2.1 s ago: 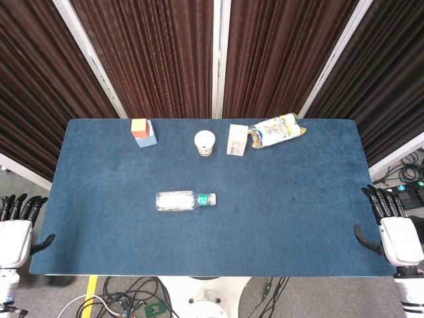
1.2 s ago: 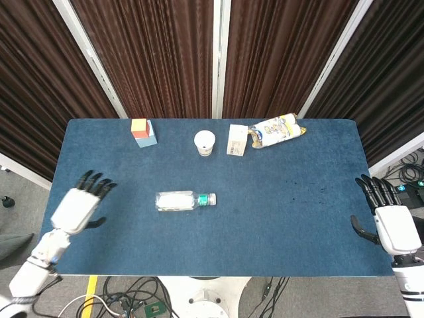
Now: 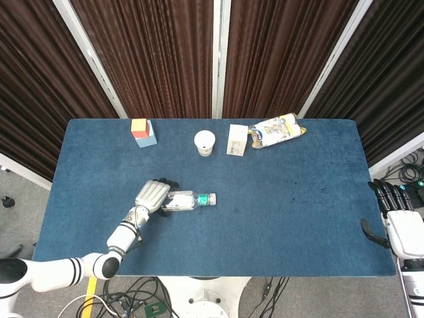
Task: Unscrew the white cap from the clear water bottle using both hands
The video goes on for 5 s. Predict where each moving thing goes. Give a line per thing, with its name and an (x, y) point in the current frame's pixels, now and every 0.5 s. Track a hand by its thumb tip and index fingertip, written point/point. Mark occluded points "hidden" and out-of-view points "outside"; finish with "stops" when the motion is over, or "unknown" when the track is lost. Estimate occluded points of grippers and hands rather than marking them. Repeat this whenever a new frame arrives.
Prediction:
clear plastic water bottle: (182, 201) (185, 204) (193, 217) (196, 213) (198, 210) stops
white bottle cap: (212, 199) (216, 202) (230, 214) (233, 205) (234, 202) stops
left robot hand: (168, 215)/(179, 186) (174, 216)/(182, 192) (185, 228)/(193, 204) (191, 225)/(196, 201) (193, 222)/(198, 198) stops
right robot hand: (362, 219)/(368, 182) (353, 219)/(358, 182) (311, 215)/(305, 178) (256, 225)/(244, 191) (246, 222)/(236, 191) (241, 225)/(231, 194) (241, 226)/(231, 195) (244, 225)/(234, 194) (243, 227)/(233, 195) (241, 227)/(230, 195) (244, 225)/(234, 194)

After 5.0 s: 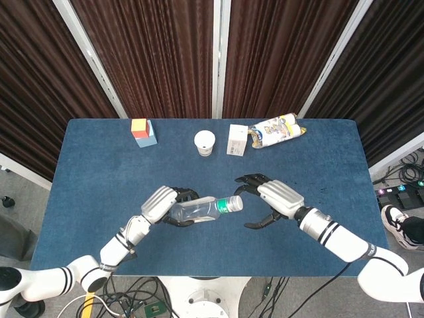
clear plastic water bottle: (199, 209) (199, 209) (200, 207) (201, 205) (201, 205) (200, 205) (195, 204) (180, 202) (171, 201) stops
white bottle cap: (237, 203) (237, 202) (237, 199) (236, 196) (237, 196) (238, 193) (247, 191) (259, 196) (256, 204) (231, 202) (207, 199)
left robot hand: (193, 221)/(199, 197) (193, 221)/(199, 197) (194, 220)/(199, 196) (194, 219)/(198, 194) (194, 219)/(198, 194) (193, 219)/(197, 194) (186, 217)/(190, 193) (168, 214)/(177, 190) (152, 209)/(163, 180) (128, 202)/(134, 170) (85, 205)/(86, 172)
right robot hand: (244, 225)/(234, 194) (242, 227)/(231, 195) (243, 216)/(232, 188) (241, 208)/(229, 185) (239, 205)/(229, 187) (239, 201)/(232, 185) (247, 199)/(241, 183) (259, 204)/(253, 189) (258, 209)/(251, 197) (260, 204)/(250, 187) (300, 203)/(294, 173)

